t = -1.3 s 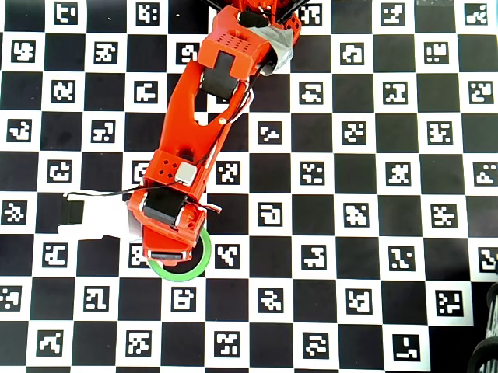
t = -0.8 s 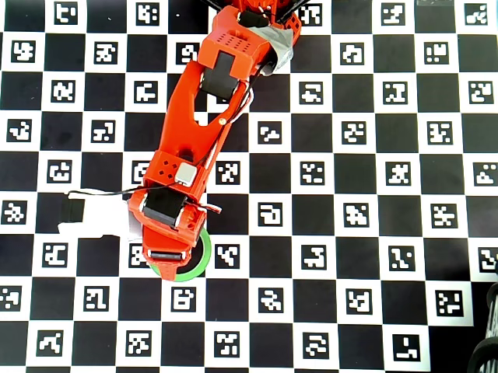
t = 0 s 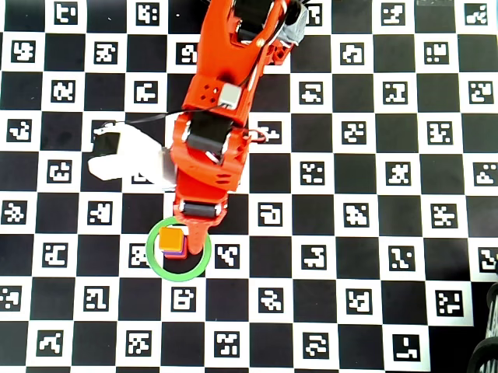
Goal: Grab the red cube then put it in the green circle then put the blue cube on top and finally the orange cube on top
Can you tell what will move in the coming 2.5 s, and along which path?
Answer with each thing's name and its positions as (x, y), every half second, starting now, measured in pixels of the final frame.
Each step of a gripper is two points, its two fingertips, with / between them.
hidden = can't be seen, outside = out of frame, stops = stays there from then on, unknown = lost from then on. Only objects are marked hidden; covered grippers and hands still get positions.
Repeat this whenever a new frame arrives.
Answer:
red robot gripper: (195, 253)/(199, 213) (216, 220)/(217, 193) (238, 186)/(234, 173) (253, 158)/(246, 155) (258, 139)/(249, 138) (260, 138)/(251, 138)

